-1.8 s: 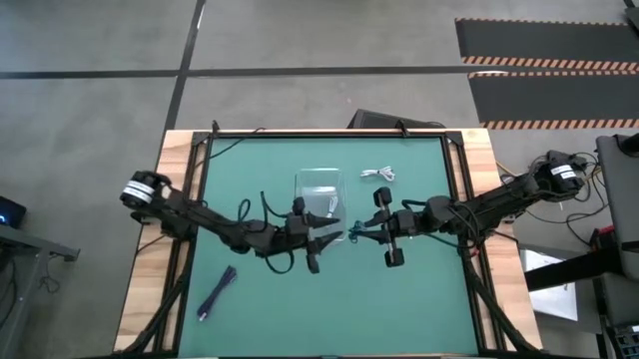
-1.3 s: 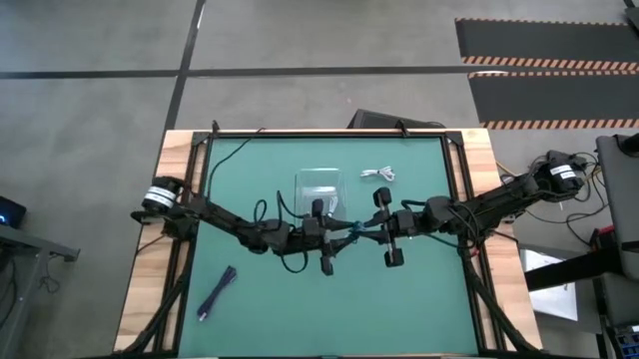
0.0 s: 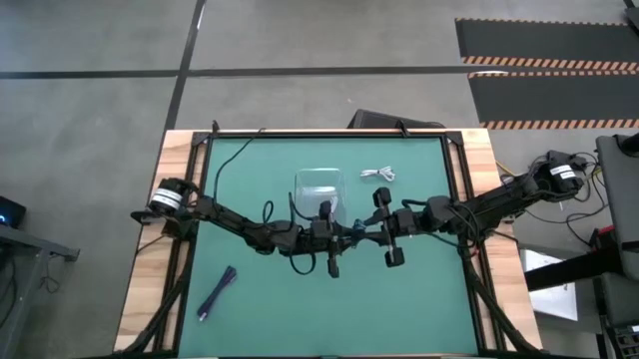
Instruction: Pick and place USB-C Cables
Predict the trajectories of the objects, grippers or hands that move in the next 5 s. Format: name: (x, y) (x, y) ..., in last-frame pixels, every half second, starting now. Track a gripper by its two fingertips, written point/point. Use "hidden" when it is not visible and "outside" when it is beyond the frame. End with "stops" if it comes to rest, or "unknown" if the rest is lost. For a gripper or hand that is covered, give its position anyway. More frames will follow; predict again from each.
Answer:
teal bundled cable: (357, 229) (359, 226) (343, 205) (331, 188) (322, 184) (315, 188) (313, 190) (315, 197) stops
robot's left gripper: (365, 234)/(365, 235) (363, 231)/(363, 231) (343, 213)/(343, 214) (323, 196)/(324, 197) (321, 192)/(322, 192) (319, 188)/(319, 189) (317, 189)/(318, 189) (318, 199)/(319, 200) (320, 197)/(321, 198) (316, 201)/(317, 202) (316, 202)/(317, 203)
robot's right gripper: (355, 232)/(354, 226) (369, 230)/(367, 217) (386, 224)/(383, 213) (388, 224)/(385, 213) (396, 221)/(394, 210) stops

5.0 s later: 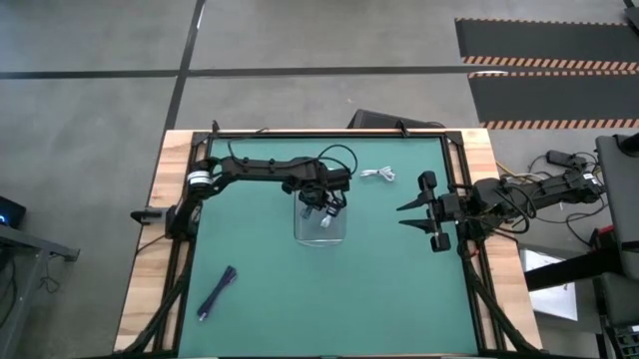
robot's left gripper: (316, 202)/(317, 203) (316, 201)/(321, 205) (324, 202)/(329, 208) (306, 239)/(308, 248) (269, 284)/(273, 292) (227, 283)/(232, 289) (221, 279)/(226, 286) (220, 280)/(225, 286) (222, 281)/(227, 287) (225, 284)/(226, 285) (228, 279)/(229, 280)

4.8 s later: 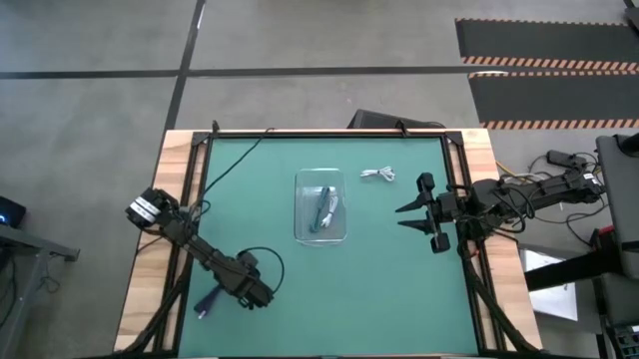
purple bundled cable: (216, 291) hidden hidden hidden (316, 253) (319, 244) (320, 236) (321, 227) (321, 221) (316, 207) (313, 185)
robot's left gripper: (229, 283)/(229, 283) (233, 274)/(233, 274) (274, 254)/(274, 254) (305, 243)/(305, 244) (323, 253)/(323, 254) (318, 241)/(318, 242) (317, 236)/(318, 236) (318, 226)/(319, 226) (320, 219)/(320, 219) (309, 203)/(312, 210) (284, 197)/(289, 209)
robot's right gripper: (398, 222)/(396, 213) (398, 222)/(396, 213) (392, 224)/(390, 215) (375, 229)/(373, 219) (360, 235)/(359, 226) (347, 238)/(346, 228) (328, 242)/(326, 227) (322, 234)/(321, 217) (317, 217)/(317, 212) (316, 204)/(316, 203) (318, 184)/(318, 183)

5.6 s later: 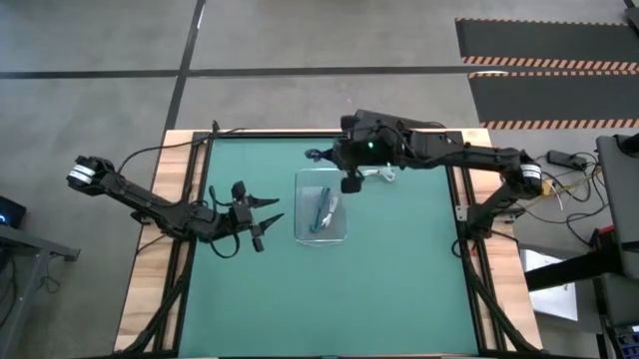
purple bundled cable: (316, 156) (319, 174) (324, 193) (324, 201) (319, 206) (318, 207) (318, 207) (313, 207) (312, 208) stops
robot's right gripper: (326, 156)/(326, 155) (322, 159)/(322, 158) (330, 186)/(329, 186) (323, 199)/(322, 199) (320, 203)/(319, 203) (317, 203)/(317, 203) (317, 204)/(317, 203) (312, 205)/(312, 205) stops

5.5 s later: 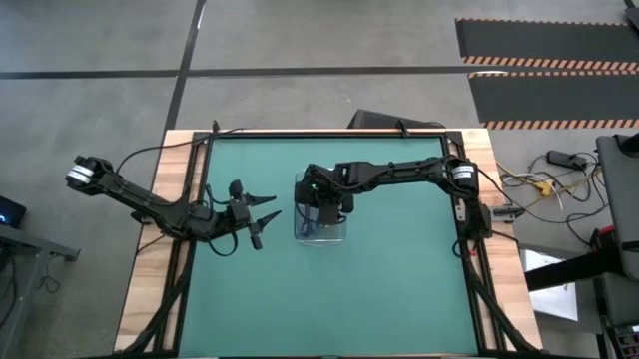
robot's right gripper: (315, 207)/(311, 206) (313, 200)/(309, 198) (323, 171)/(323, 169) (347, 154)/(347, 154) (351, 161)/(351, 161) (360, 160)/(360, 160) (371, 169)/(372, 160) (377, 173)/(379, 162) (377, 177)/(379, 168) (380, 175)/(380, 174) (377, 167)/(377, 166)

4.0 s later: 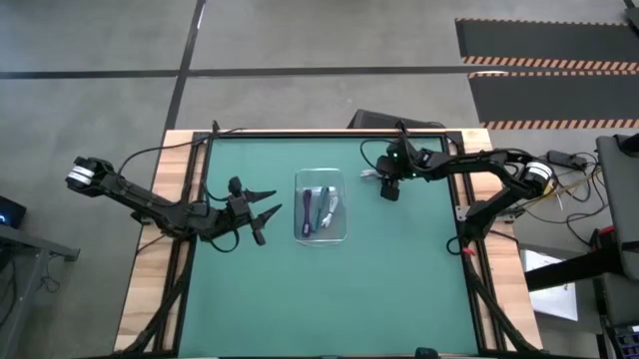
white bundled cable: (377, 174) (378, 174) (373, 166) (367, 166) (365, 172) (362, 177) (360, 182) (358, 188) stops
robot's left gripper: (276, 192)/(281, 203) (276, 191)/(281, 202) (276, 190)/(281, 201) (273, 186)/(279, 197) (272, 184)/(277, 194) (285, 187)/(291, 197) (299, 188)/(305, 199) (317, 187)/(323, 198) (332, 182)/(338, 194) (340, 176)/(345, 189) (341, 176)/(346, 188)
robot's right gripper: (377, 177)/(379, 168) (380, 175)/(380, 174) (377, 167)/(377, 166) (366, 163)/(366, 162) (364, 173)/(364, 172) (361, 174)/(361, 173) (357, 181)/(357, 180) stops

